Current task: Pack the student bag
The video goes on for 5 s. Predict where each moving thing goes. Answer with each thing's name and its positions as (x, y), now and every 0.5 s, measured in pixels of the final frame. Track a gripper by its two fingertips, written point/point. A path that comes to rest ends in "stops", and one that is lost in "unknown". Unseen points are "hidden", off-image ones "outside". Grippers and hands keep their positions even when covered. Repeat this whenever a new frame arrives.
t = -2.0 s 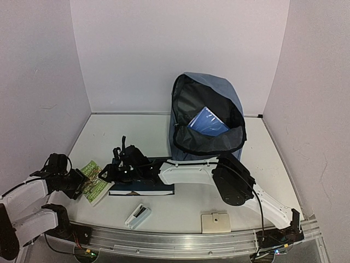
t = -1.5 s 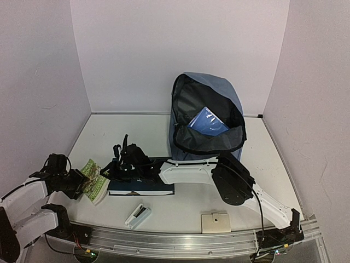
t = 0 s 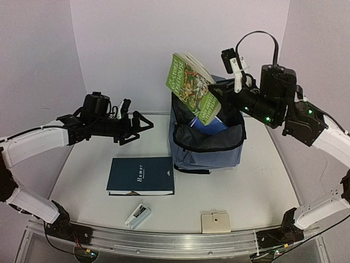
green paperback book: (194, 88) (204, 101) (212, 113) (213, 123) (209, 125) (205, 130) (202, 139) stops
left gripper: (153, 125)/(139, 136) (171, 137)/(162, 144) (186, 150)/(183, 152) (187, 158)/(184, 161) (188, 161)/(185, 163) (188, 162)/(185, 164) (189, 163)/(185, 165) (191, 153)/(180, 160) (163, 142)/(150, 149) (134, 151)/(119, 159) (114, 170)/(97, 181)
right gripper: (208, 87)/(212, 85) (217, 99)/(220, 98) (223, 111)/(226, 109) (221, 117)/(224, 114) (216, 120)/(219, 116) (220, 109)/(223, 110) (229, 91)/(234, 99) (235, 93)/(240, 100) (221, 110)/(228, 111) (179, 151)/(186, 148) (130, 198)/(136, 193)

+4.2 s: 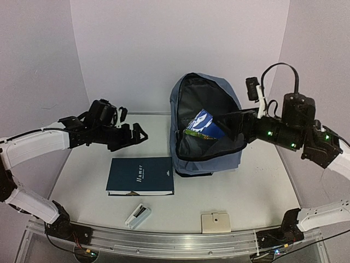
dark teal Humor book: (141, 176) (141, 176) (141, 176) (141, 176) (141, 175) (140, 171) (140, 168) (139, 165) (138, 162) (136, 159) (139, 155)
left gripper: (148, 138)/(135, 144) (125, 160)/(109, 170) (115, 169)/(99, 180) (117, 168)/(101, 179) (118, 168)/(102, 180) (118, 166)/(102, 179) (118, 162)/(104, 177) (116, 159)/(105, 174) (110, 157)/(104, 169) (104, 154)/(98, 163) (105, 145)/(100, 152)
right gripper: (213, 119)/(220, 117) (157, 173)/(164, 169) (125, 198)/(131, 194) (119, 195)/(122, 196) (118, 190)/(121, 195) (120, 183)/(122, 189) (122, 178)/(124, 184) (123, 174)/(125, 180) (123, 171)/(126, 176) (118, 172)/(124, 170) (125, 155)/(131, 153)

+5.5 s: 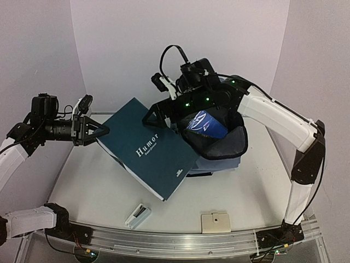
dark teal Humor book: (148, 149) (149, 153) (153, 153) (173, 114) (196, 99) (203, 96) (199, 104) (198, 111) (202, 116) (207, 120) (203, 124)
blue-grey backpack: (207, 124) (207, 124) (207, 124) (207, 124) (207, 124) (207, 125) (204, 127) (203, 128) (203, 130) (204, 133) (204, 135)
left gripper: (109, 130)/(106, 133) (109, 129)/(107, 132) (117, 125)/(112, 133) (138, 117)/(133, 128) (170, 125)/(164, 137) (192, 135)/(183, 145) (189, 144)/(184, 148) (187, 148)/(184, 150) (186, 148)/(184, 150) (185, 150)/(183, 152) (182, 153)/(180, 155)
right gripper: (143, 121)/(147, 125) (144, 125)/(148, 126) (151, 127)/(154, 128) (179, 93)/(182, 94) (201, 82)/(205, 83) (209, 81)/(212, 81) (206, 91)/(209, 91) (206, 100)/(209, 99) (212, 108)/(215, 107) (219, 115)/(222, 114) (216, 118)/(219, 117)

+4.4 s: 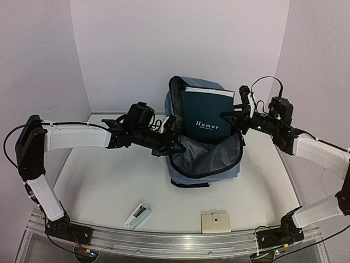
dark teal Humor book: (207, 119) (204, 123) (196, 126) (202, 124) (204, 125) (204, 125) (198, 111) (202, 111) (204, 113) (197, 121) (191, 126)
blue-grey backpack: (203, 133) (204, 135) (201, 138) (197, 139) (196, 139) (196, 138) (193, 141) (188, 137) (187, 136) (187, 139) (187, 140)
left gripper: (185, 149)/(183, 151) (183, 152)/(180, 154) (177, 150)/(175, 153) (171, 151)/(169, 153) (171, 153)/(168, 155) (171, 153)/(168, 156) (171, 148)/(169, 150) (166, 131)/(164, 133) (170, 116)/(168, 118) (173, 105)/(165, 112) (159, 105)/(145, 115)
right gripper: (220, 115)/(223, 114) (216, 117)/(220, 116) (209, 120)/(212, 119) (215, 125)/(220, 121) (228, 120)/(242, 114) (217, 119)/(223, 117) (217, 104)/(221, 103) (219, 106)/(223, 105) (219, 110)/(222, 109) (207, 122)/(210, 120) (198, 129)/(201, 127)

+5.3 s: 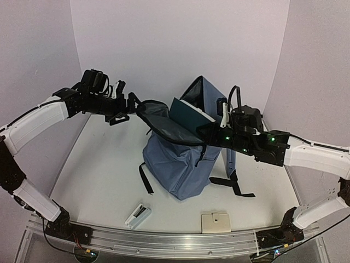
dark teal Humor book: (190, 127) (184, 128) (181, 129) (183, 128) (184, 128) (185, 128) (187, 128) (187, 128) (187, 129) (188, 131) (189, 140)
blue-grey backpack: (186, 140) (183, 140) (182, 140) (182, 140) (183, 140) (183, 140) (183, 140) (183, 140) (184, 141) (185, 143) (186, 150)
left gripper: (145, 108)/(130, 118) (151, 110)/(143, 115) (154, 111)/(152, 113) (155, 111)/(153, 113) (156, 111)/(153, 114) (160, 111)/(154, 116) (169, 139)/(156, 147) (179, 154)/(167, 160) (182, 160)/(173, 165) (177, 160)/(172, 162) (171, 163)/(167, 165)
right gripper: (196, 130)/(199, 128) (188, 131)/(192, 128) (184, 137)/(189, 134) (186, 151)/(190, 148) (188, 158)/(192, 155) (191, 155)/(194, 153) (194, 152)/(196, 151) (194, 152)/(196, 151) (194, 152)/(196, 150) (199, 148)/(203, 144) (193, 146)/(200, 141)

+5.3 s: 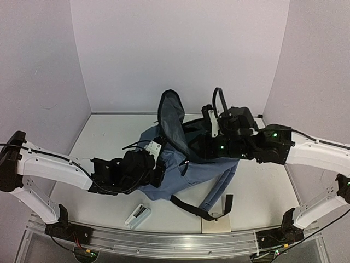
dark teal Humor book: (189, 145) (192, 151) (196, 157) (196, 158) hidden hidden hidden hidden hidden hidden hidden
blue-grey backpack: (186, 155) (186, 157) (187, 159) (187, 159) (188, 159) (189, 157) (189, 157) (188, 155) (184, 149) (178, 149) (176, 150)
left gripper: (167, 165)/(163, 167) (168, 167)/(164, 169) (169, 168)/(166, 170) (170, 168)/(166, 170) (165, 164)/(160, 168) (158, 158)/(152, 165) (158, 166)/(154, 170) (158, 169)/(156, 171) (153, 155)/(151, 157) (139, 145)/(135, 148) (130, 144)/(121, 148)
right gripper: (189, 145)/(197, 140) (187, 161)/(194, 155) (184, 176)/(191, 171) (187, 176)/(190, 173) (193, 173)/(196, 171) (201, 170)/(203, 169) (202, 169)/(205, 168) (206, 165)/(208, 163) (207, 155)/(209, 153) (194, 156)/(196, 154) (189, 163)/(191, 161)

